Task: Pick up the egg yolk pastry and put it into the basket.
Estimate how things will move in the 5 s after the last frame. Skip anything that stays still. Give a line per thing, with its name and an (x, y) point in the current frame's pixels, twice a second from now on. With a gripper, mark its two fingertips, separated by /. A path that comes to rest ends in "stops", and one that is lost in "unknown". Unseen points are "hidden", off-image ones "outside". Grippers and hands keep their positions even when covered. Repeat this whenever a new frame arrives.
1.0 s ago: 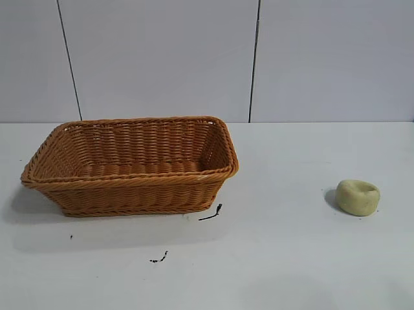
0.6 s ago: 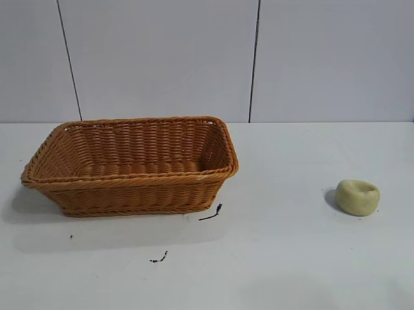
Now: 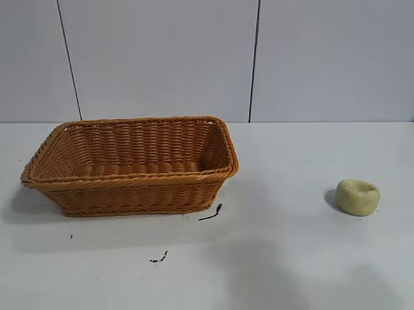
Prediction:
pale yellow egg yolk pastry: (358, 197) (358, 197) (358, 197) (358, 197) (358, 197) (358, 191) (361, 118) (321, 58) (214, 78) (182, 112) (168, 146)
robot's right gripper: outside (402, 124)/outside (351, 179)/(392, 178) (344, 198)/(383, 197) (344, 196)/(381, 196) (361, 199)/(367, 199) (362, 142)/(365, 142) (331, 57)/(334, 57) (216, 75)/(219, 74) (165, 147)/(168, 146) (150, 162)/(178, 154)

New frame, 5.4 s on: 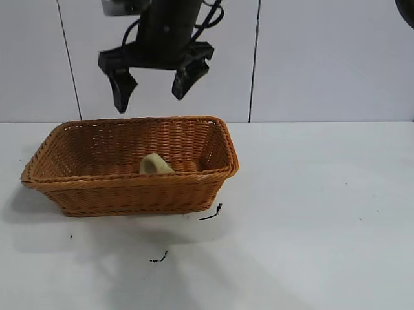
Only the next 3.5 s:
robot's right gripper: (134, 113)/(170, 106) (216, 73)/(248, 71) (328, 59)/(363, 60) (372, 39)/outside outside outside stops

